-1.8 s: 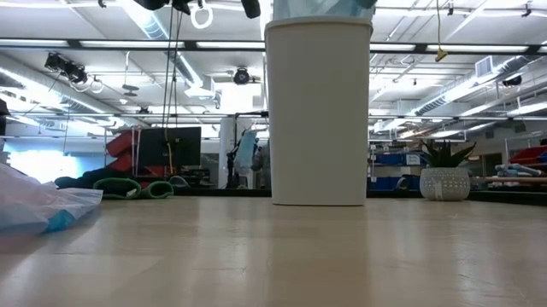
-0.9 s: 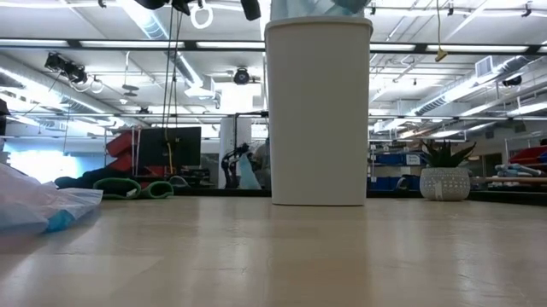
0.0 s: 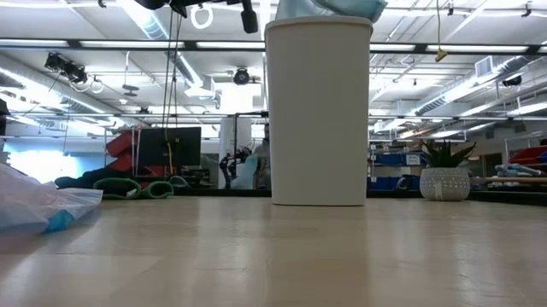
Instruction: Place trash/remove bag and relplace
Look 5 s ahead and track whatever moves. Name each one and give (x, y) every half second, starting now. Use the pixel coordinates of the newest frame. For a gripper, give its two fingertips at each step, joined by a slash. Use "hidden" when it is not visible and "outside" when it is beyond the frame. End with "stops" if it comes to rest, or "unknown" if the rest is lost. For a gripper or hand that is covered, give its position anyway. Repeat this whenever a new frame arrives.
blue trash bag: (322, 83) (322, 85) (322, 87) (322, 87) (324, 86) (324, 86) (324, 86) (324, 86) (324, 86) (322, 80) (317, 67)
robot's right gripper: outside outside outside outside outside outside outside outside outside outside (302, 2)/(302, 2)

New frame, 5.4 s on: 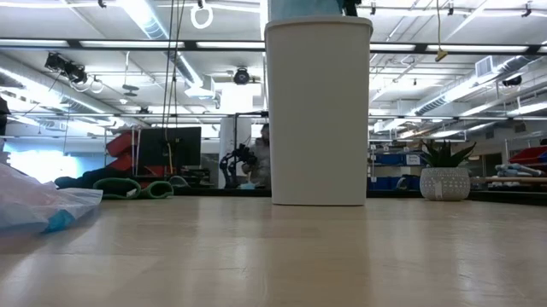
white trash bin: (319, 111) (319, 111) (319, 111) (319, 111) (319, 111) (319, 111) (324, 94) (348, 89) (357, 92) stops
robot's right gripper: (303, 8)/(304, 8) outside outside (393, 5)/(400, 15) (384, 17)/(395, 31) (368, 23)/(374, 34) outside outside outside outside outside

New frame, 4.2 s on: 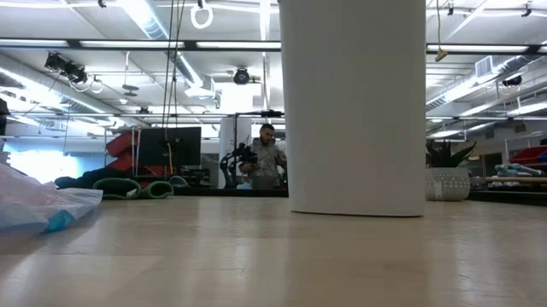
blue trash bag: hidden hidden hidden (248, 101) (199, 104) (165, 103) (167, 112) (156, 136) (152, 138) stops
robot's left gripper: outside outside outside outside outside outside (147, 41)/(152, 43) (81, 115)/(88, 123) (96, 71)/(108, 75) (177, 21)/(185, 15) (256, 19)/(261, 4)
robot's right gripper: outside outside outside outside outside outside outside outside outside outside outside/(402, 2)

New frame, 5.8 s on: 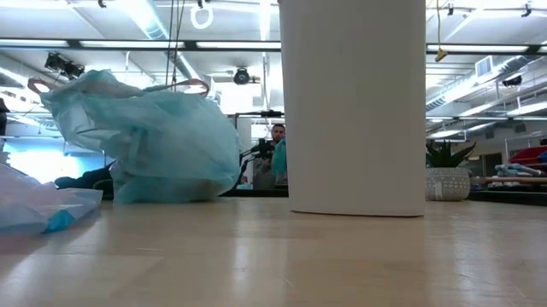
white trash bin: (354, 94) (362, 94) (320, 99) (332, 105) (353, 103) (367, 102) (364, 103) stops
robot's left gripper: outside outside outside outside outside outside outside outside outside (59, 36)/(91, 34) (44, 137)/(109, 140)
robot's right gripper: (371, 25)/(371, 31) (365, 64)/(366, 67) (331, 70)/(331, 70) (343, 74)/(343, 74) (348, 58)/(348, 58) (348, 72)/(348, 72) (340, 60)/(339, 65) outside outside outside outside

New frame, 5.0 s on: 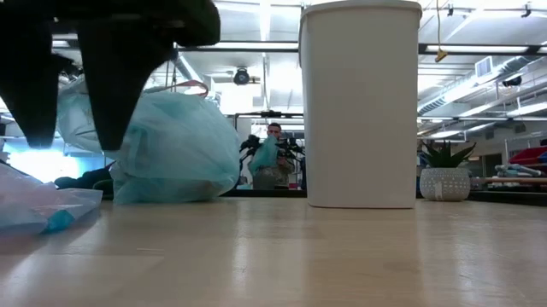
pink trash bag: (31, 203) (32, 205) (32, 207) (91, 151) (165, 81) (232, 25) (247, 12) (248, 13) (258, 13) (276, 11) (295, 9)
robot's left gripper: (44, 137)/(109, 140) (20, 232)/(92, 229) (30, 231)/(35, 231) (191, 84)/(191, 83) outside outside outside outside outside outside outside

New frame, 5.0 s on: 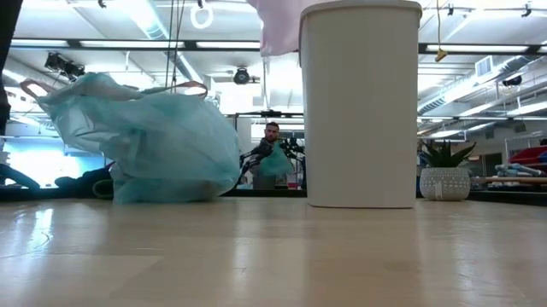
pink trash bag: (295, 9) (309, 9) (338, 7) (347, 11) (353, 16) (352, 21) (347, 21) (343, 21) (337, 21) stops
robot's right gripper: outside outside outside outside outside outside outside outside outside (376, 1)/(376, 1) (357, 43)/(357, 43)

